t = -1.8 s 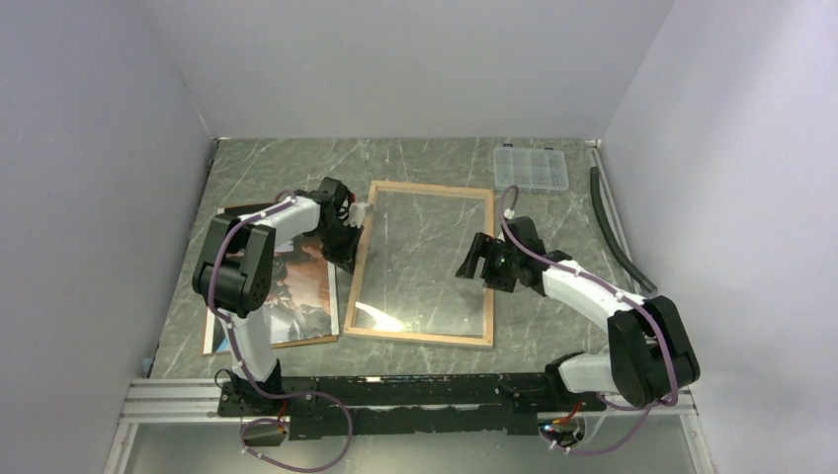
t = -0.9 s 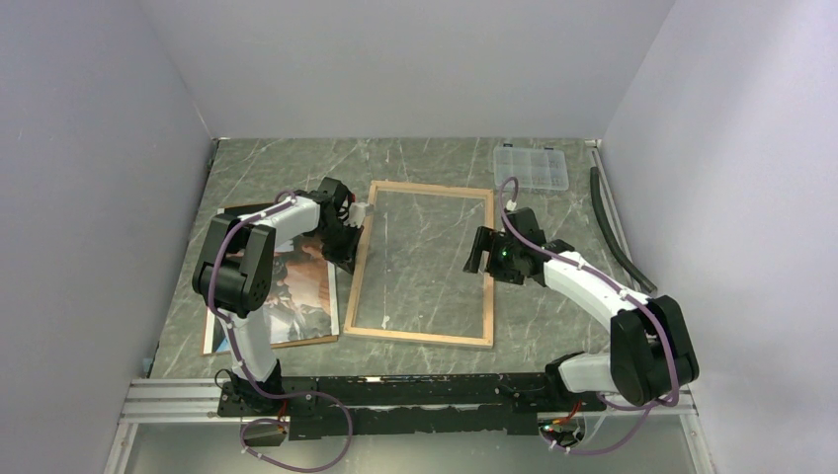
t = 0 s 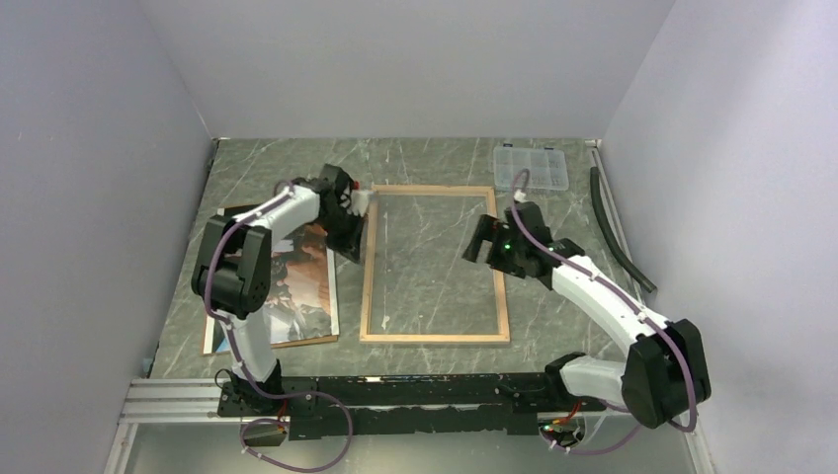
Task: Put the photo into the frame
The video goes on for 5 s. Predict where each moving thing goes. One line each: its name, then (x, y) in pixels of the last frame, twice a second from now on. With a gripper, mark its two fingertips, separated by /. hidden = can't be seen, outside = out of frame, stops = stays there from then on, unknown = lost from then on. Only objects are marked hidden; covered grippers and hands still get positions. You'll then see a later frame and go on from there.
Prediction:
robot's left gripper: (358, 261)/(358, 261) (217, 249)/(245, 248) (204, 311)/(217, 310) (211, 315)/(218, 315) (212, 315)/(217, 315) (212, 315)/(215, 315) (210, 317)/(213, 317) (213, 318)/(214, 318) (216, 319)/(217, 319) (220, 321)/(221, 321) (223, 325)/(229, 325)
robot's right gripper: (464, 255)/(497, 266) (335, 262)/(370, 261) (319, 296)/(350, 293) (308, 298)/(338, 299) (309, 295)/(336, 300) (310, 296)/(334, 300) (305, 296)/(327, 301) (287, 284)/(307, 290) (294, 290)/(309, 294) (306, 300)/(318, 305) (314, 303)/(315, 303)

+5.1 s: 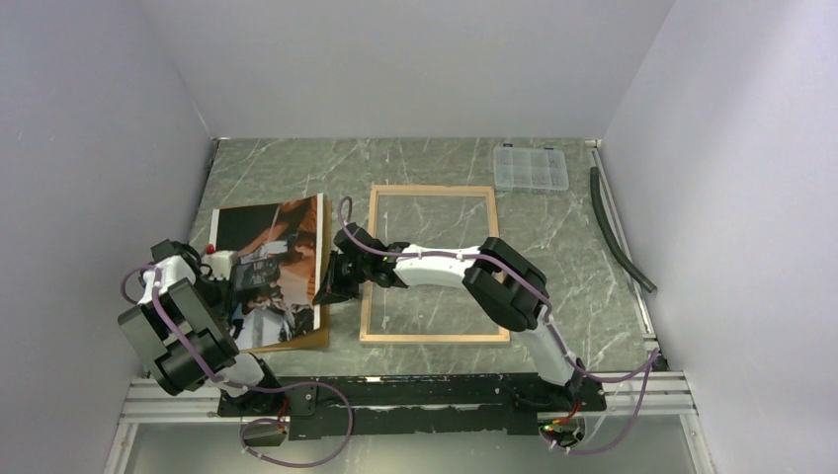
photo print: (266, 271) (279, 256) (351, 211) (431, 182) (491, 197) (452, 231) (428, 252) (427, 263) (440, 263) (445, 261) (436, 263)
robot's left gripper: (223, 326)/(231, 326) (192, 297)/(230, 295) (192, 297)/(229, 294) (196, 289)/(232, 286) (203, 285)/(238, 283) stops
robot's right gripper: (315, 302)/(315, 302) (319, 281)/(319, 281) (354, 248)/(354, 248) (458, 235)/(458, 235) (476, 250)/(477, 250) (403, 266)/(403, 266) (379, 286)/(379, 286) (379, 294)/(379, 294) (391, 291)/(391, 291) (396, 289)/(396, 289) (383, 288)/(401, 290)

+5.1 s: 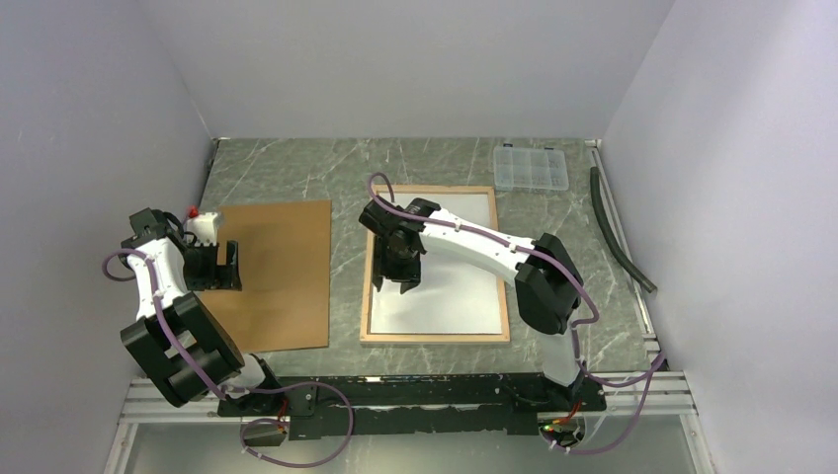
brown backing board: (267, 276) (267, 276) (267, 276) (268, 276) (271, 275) (277, 272) (274, 270) (262, 260) (267, 255) (286, 232) (311, 164)
robot's left gripper: (205, 288)/(241, 287) (195, 292)/(231, 290) (155, 310)/(187, 307) (178, 312)/(190, 311) (196, 307)/(202, 307) (208, 303)/(212, 304) (207, 302)/(210, 303) (205, 299)/(207, 299) (222, 300)/(227, 301) (213, 240)/(241, 251) (240, 220)/(266, 255)
robot's right gripper: (381, 288)/(402, 290) (358, 281)/(387, 284) (319, 286)/(348, 287) (314, 287)/(343, 290) (314, 287)/(343, 291) (313, 283)/(341, 291) (311, 278)/(335, 288) (281, 257)/(297, 268) (280, 271)/(286, 275) (298, 258)/(299, 259) (321, 182)/(322, 183)

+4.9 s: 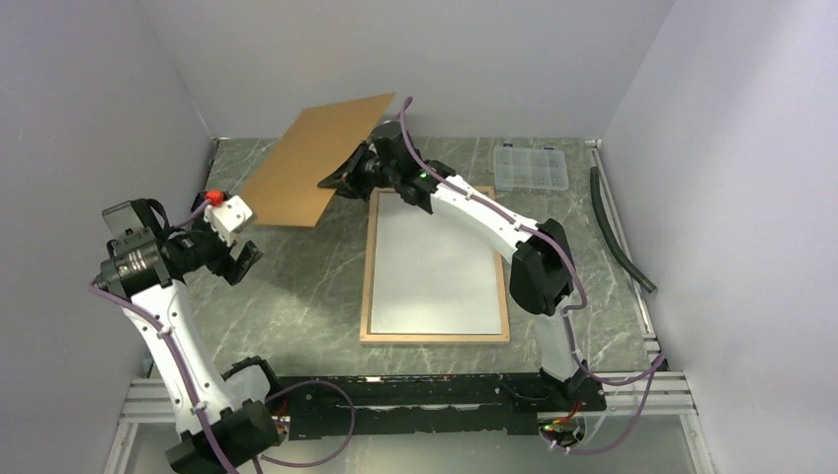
brown backing board: (314, 161) (299, 174) (286, 187) (274, 203) (276, 219) (291, 228) (296, 230) (296, 233) (295, 233) (278, 215) (323, 178)
robot's left gripper: (234, 221)/(262, 252) (249, 218)/(270, 254) (261, 224)/(270, 244) (263, 230)/(263, 230) (267, 240)/(267, 240) (270, 243)/(270, 243) (276, 244)/(276, 244) (277, 245)/(277, 245) (274, 239)/(275, 241) (246, 185)/(274, 228) (179, 134)/(228, 154)
robot's right gripper: (319, 186)/(320, 188) (312, 194)/(313, 195) (310, 195)/(311, 197) (299, 210)/(301, 214) (321, 197)/(343, 213) (379, 228)/(392, 188) (362, 250)/(363, 209) (349, 239)/(350, 209) (339, 225)/(339, 223) (332, 217)/(332, 216) (356, 173)/(356, 172)

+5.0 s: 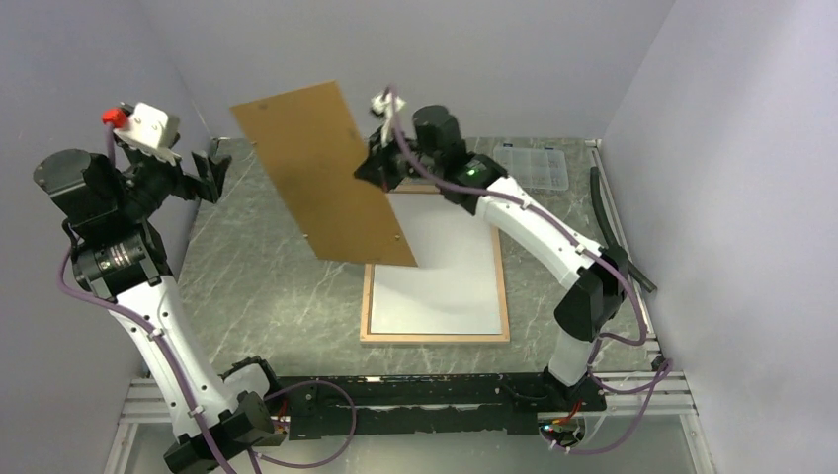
brown backing board: (325, 177) (387, 183) (428, 197) (436, 221) (443, 246) (441, 251) (437, 250) (435, 244) (436, 247) stops
robot's left gripper: (180, 135)/(229, 155) (174, 148)/(217, 147) (268, 217)/(296, 217) (303, 242)/(329, 246) (326, 250)/(347, 254) (343, 260)/(356, 261) (353, 262)/(360, 262) (357, 262)/(361, 263) (360, 263)/(362, 263) (363, 266)/(363, 266) (364, 268)/(364, 268)
robot's right gripper: (354, 174)/(355, 174) (401, 147)/(401, 147) (477, 191)/(477, 191) (486, 209)/(487, 210) (482, 218)/(483, 218) (475, 220)/(475, 220) (472, 217)/(472, 218) (471, 211)/(471, 211) (471, 215)/(472, 215) (470, 222)/(470, 222) (468, 224)/(468, 224)

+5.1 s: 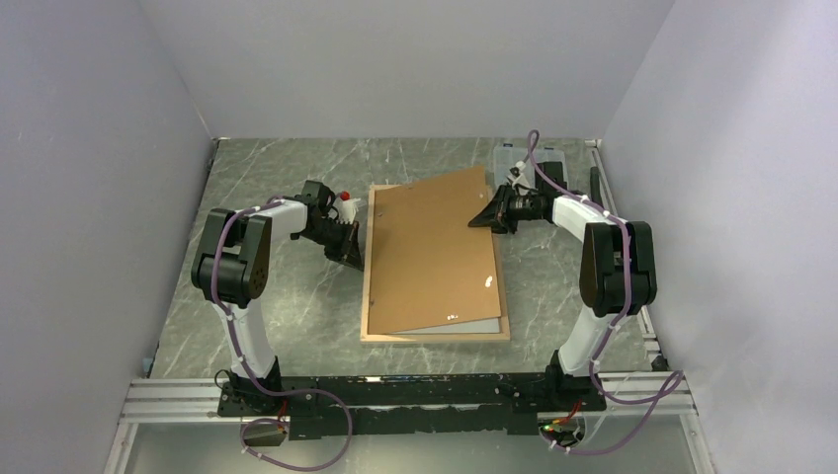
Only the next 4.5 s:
robot's right gripper: (469, 225)/(470, 227) (462, 230)/(483, 241) (465, 229)/(498, 238) (449, 222)/(484, 228) (384, 287)/(411, 292) (358, 300)/(381, 306) (355, 301)/(375, 307) (355, 300)/(373, 306) stops

